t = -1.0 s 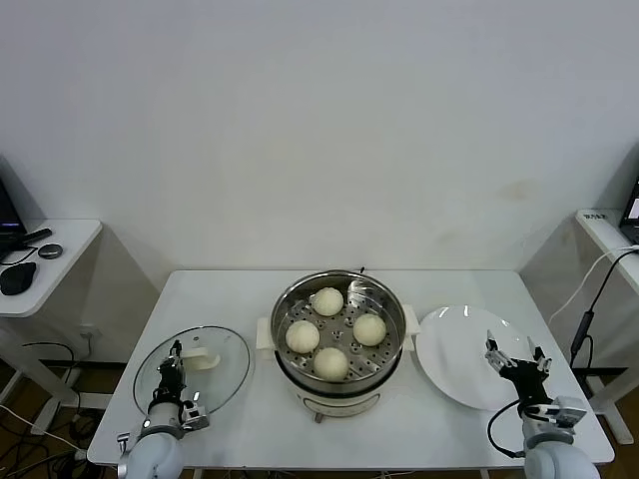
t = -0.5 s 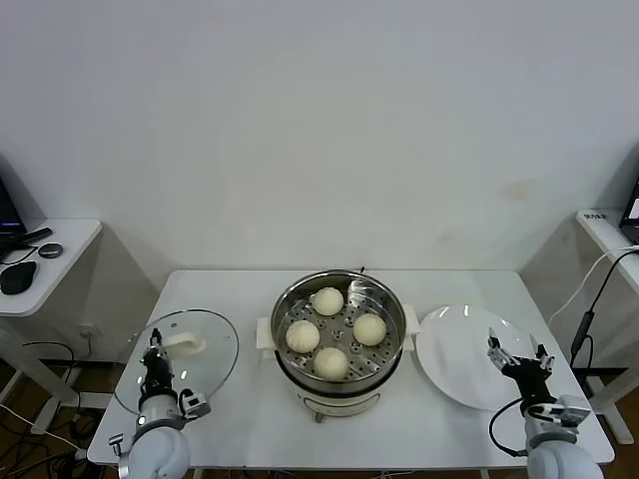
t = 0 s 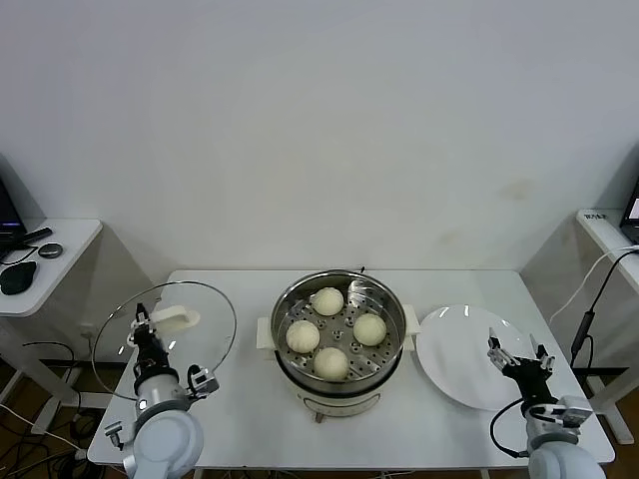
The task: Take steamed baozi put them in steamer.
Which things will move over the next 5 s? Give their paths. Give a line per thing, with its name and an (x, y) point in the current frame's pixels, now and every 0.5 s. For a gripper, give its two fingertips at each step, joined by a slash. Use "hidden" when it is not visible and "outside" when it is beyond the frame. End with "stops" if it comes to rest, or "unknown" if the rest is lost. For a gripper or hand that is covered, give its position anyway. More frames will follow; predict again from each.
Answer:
glass lid with white handle: (164, 342) (231, 331) (298, 319) (343, 314) (347, 318) (342, 321) (338, 322) stops
robot's left gripper: (141, 303)/(144, 306) (190, 277)/(193, 280) (273, 262)/(275, 266) (332, 267)/(333, 271) (339, 274)/(339, 278) (334, 278)/(334, 282) (328, 279)/(328, 282) (328, 283)/(328, 287) (332, 286)/(334, 302) (298, 283)/(312, 315) (205, 285)/(244, 310)
robot's right gripper: (526, 332)/(487, 325) (534, 340)/(495, 333) (543, 346)/(503, 337) (544, 348)/(504, 339) (542, 347)/(503, 338) (539, 347)/(500, 338) (539, 347)/(499, 338) (537, 348)/(498, 339) (537, 348)/(498, 339) (530, 350)/(491, 342) (497, 351)/(459, 349)

